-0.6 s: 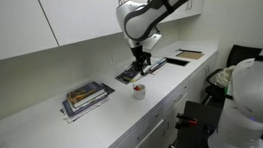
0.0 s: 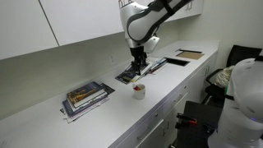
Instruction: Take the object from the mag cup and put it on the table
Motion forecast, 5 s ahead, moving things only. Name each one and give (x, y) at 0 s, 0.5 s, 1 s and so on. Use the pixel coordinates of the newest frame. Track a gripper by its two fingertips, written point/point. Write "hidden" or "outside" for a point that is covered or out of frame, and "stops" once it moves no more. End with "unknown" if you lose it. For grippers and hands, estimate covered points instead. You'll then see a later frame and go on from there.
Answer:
red and yellow snack packet: (137, 88) (137, 88) (137, 88) (137, 88) (137, 88) (138, 88) (138, 88) (138, 88) (137, 88) (136, 85) (128, 87)
gripper: (144, 66)/(139, 75) (142, 74)/(141, 81) (139, 81)/(140, 88) (139, 79)/(139, 86) (139, 80)/(138, 85) (139, 83)/(138, 88) (137, 84)/(136, 88) (136, 85)/(136, 89) (135, 86)/(135, 89) (133, 82)/(134, 84) (126, 81)/(128, 83)

